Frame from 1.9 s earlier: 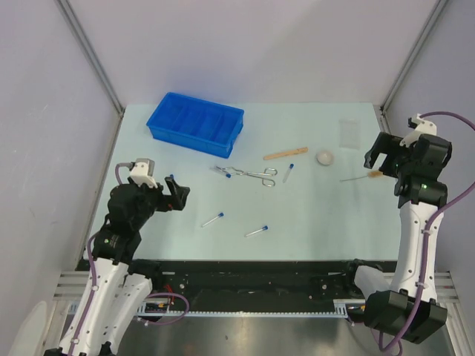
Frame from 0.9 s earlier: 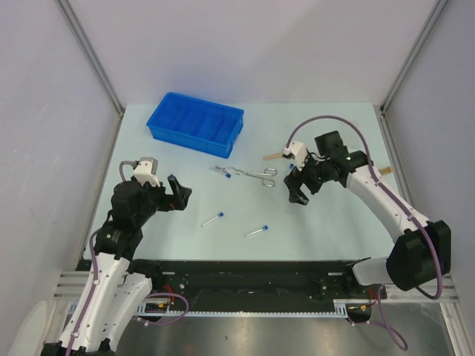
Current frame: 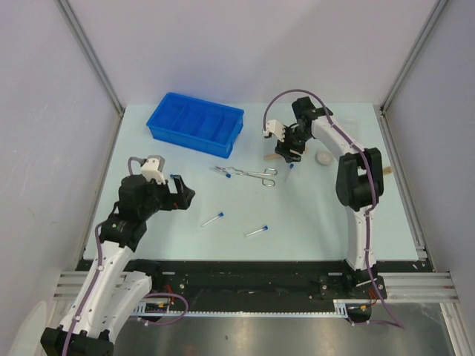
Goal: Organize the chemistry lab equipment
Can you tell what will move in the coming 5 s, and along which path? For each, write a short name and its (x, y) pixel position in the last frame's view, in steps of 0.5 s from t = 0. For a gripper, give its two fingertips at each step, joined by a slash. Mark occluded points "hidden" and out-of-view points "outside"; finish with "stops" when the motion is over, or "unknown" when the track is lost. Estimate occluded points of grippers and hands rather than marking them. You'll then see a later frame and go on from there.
wooden test tube clamp: (286, 154) (286, 154) (284, 148) (281, 158) (258, 191) (252, 211) (251, 212) (238, 195) (198, 144) (172, 113) (172, 118)
robot's left gripper: (170, 190)/(193, 191) (171, 192)/(195, 193) (172, 193)/(195, 193) (189, 191)/(208, 192) (217, 192)/(225, 191) (239, 212)/(245, 211) (246, 219)/(248, 219) (237, 205)/(237, 205) (193, 153)/(193, 153) (172, 118)/(172, 118) (167, 118)/(174, 114)
robot's right gripper: (288, 162)/(289, 148) (296, 157)/(296, 146) (296, 150)/(296, 149) (297, 154)/(297, 153) (273, 195)/(272, 193) (269, 206)/(268, 204) (271, 208)/(270, 207) (278, 209)/(273, 182) (300, 196)/(309, 176) (307, 195)/(316, 174) (306, 196)/(315, 175)

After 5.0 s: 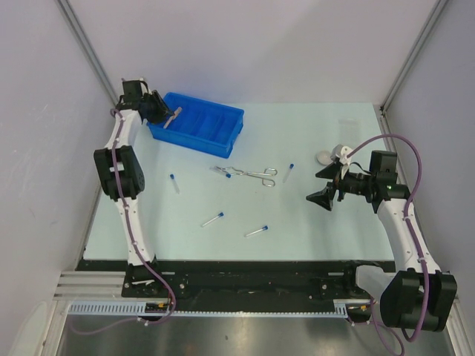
robot's left gripper: (167, 119)/(174, 114) (149, 118)/(163, 111) (139, 137)/(160, 129) (165, 170)/(184, 164) (173, 184)/(194, 182) (171, 184)/(193, 183) (168, 185)/(190, 183) stops
robot's right gripper: (307, 196)/(315, 175) (311, 195)/(321, 175) (319, 193)/(330, 173) (320, 192)/(331, 173) (314, 196)/(326, 177) (269, 185)/(274, 167) (248, 172)/(251, 162) (225, 167)/(227, 161) (222, 169)/(224, 164) (222, 171)/(224, 165) (221, 174)/(223, 166)

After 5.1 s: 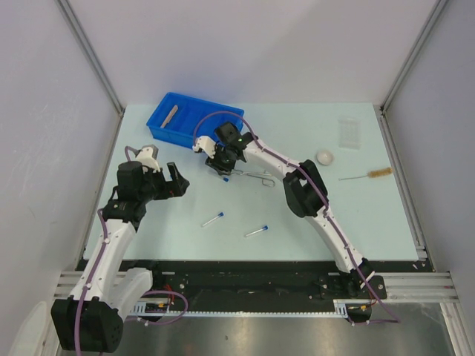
metal crucible tongs: (249, 174) (248, 174) (247, 174) (245, 172) (240, 169) (246, 170) (250, 168) (257, 167) (260, 171) (258, 189) (262, 192)
robot's left gripper: (165, 185)/(188, 182) (165, 185)/(188, 182) (165, 185)/(188, 183) (169, 184)/(191, 183) (203, 184)/(219, 183) (229, 178)/(244, 178) (250, 174)/(259, 173) (259, 169)/(259, 169) (261, 172)/(261, 172) (259, 200)/(259, 200) (261, 200)/(262, 203)
robot's right gripper: (221, 174)/(223, 166) (218, 172)/(220, 165) (217, 169)/(217, 167) (215, 166)/(215, 165) (214, 149)/(214, 148) (222, 150)/(223, 149) (231, 140)/(232, 139) (244, 136)/(245, 135) (265, 135)/(274, 119) (256, 177)/(257, 166) (254, 177)/(254, 177)

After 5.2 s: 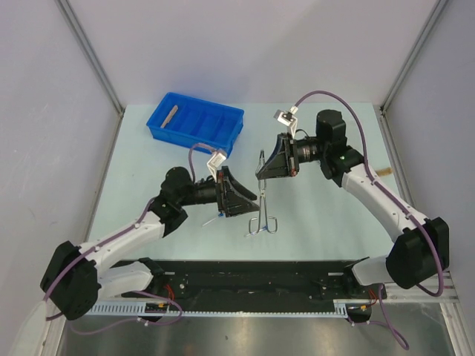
metal crucible tongs: (263, 194) (268, 189) (270, 187) (252, 175) (207, 145) (183, 120) (182, 114) (182, 119) (183, 122) (186, 125) (189, 124)
robot's left gripper: (257, 197)/(259, 207) (259, 205)/(263, 217) (266, 203)/(270, 210) (263, 205)/(263, 205) (197, 154)/(197, 154) (184, 130)/(184, 130) (183, 126)/(183, 126) (181, 133)/(181, 133) (176, 129)/(183, 130) (144, 115)/(171, 114) (152, 162)/(177, 163)
robot's right gripper: (257, 175)/(257, 175) (264, 171)/(264, 171) (267, 167)/(267, 167) (272, 171)/(271, 163) (298, 176)/(305, 163) (306, 184)/(316, 170) (308, 183)/(317, 169) (310, 183)/(320, 169) (312, 182)/(322, 169) (321, 182)/(333, 167) (333, 182)/(352, 166)

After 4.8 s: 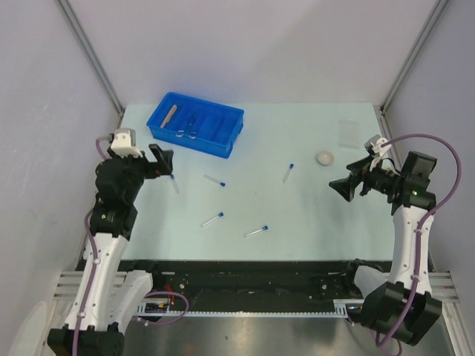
small white evaporating dish: (324, 158) (324, 158) (324, 158) (324, 158) (324, 158) (324, 159) (318, 160) (308, 168) (299, 181) hidden hidden
robot's left gripper: (144, 151)/(171, 150) (162, 179)/(185, 182) (170, 183)/(193, 188) (171, 186)/(193, 189) (169, 186)/(192, 188) (173, 185)/(195, 189) (201, 190)/(216, 191) (255, 177)/(276, 170) (274, 190)/(296, 188) (285, 188)/(285, 188) (268, 190)/(268, 190)
robot's right gripper: (330, 182)/(347, 166) (342, 179)/(366, 168) (345, 175)/(367, 174) (329, 170)/(346, 172) (330, 162)/(337, 165) (329, 160)/(333, 161) (328, 160)/(328, 161) (311, 170)/(311, 170) (298, 182)/(299, 182) (296, 186)/(297, 186) (295, 200)/(301, 186)

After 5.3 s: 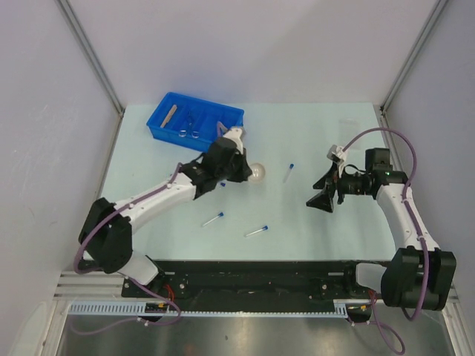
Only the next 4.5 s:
small white evaporating dish: (256, 173) (219, 129) (215, 121) (210, 124) (208, 124) (204, 130) stops
robot's left gripper: (250, 171)/(250, 171) (214, 131)/(214, 131) (210, 120)/(210, 120) (204, 125)/(204, 125) (202, 127)/(204, 126) (201, 128)/(205, 126) (183, 104)/(201, 96) (141, 139)/(161, 129) (159, 175)/(178, 171) (167, 182)/(185, 180)
robot's right gripper: (306, 203)/(312, 187) (310, 202)/(317, 186) (313, 202)/(320, 186) (316, 200)/(325, 185) (318, 200)/(327, 185) (322, 198)/(331, 184) (326, 197)/(337, 183) (347, 168)/(367, 160) (354, 153)/(376, 153) (316, 172)/(330, 162)

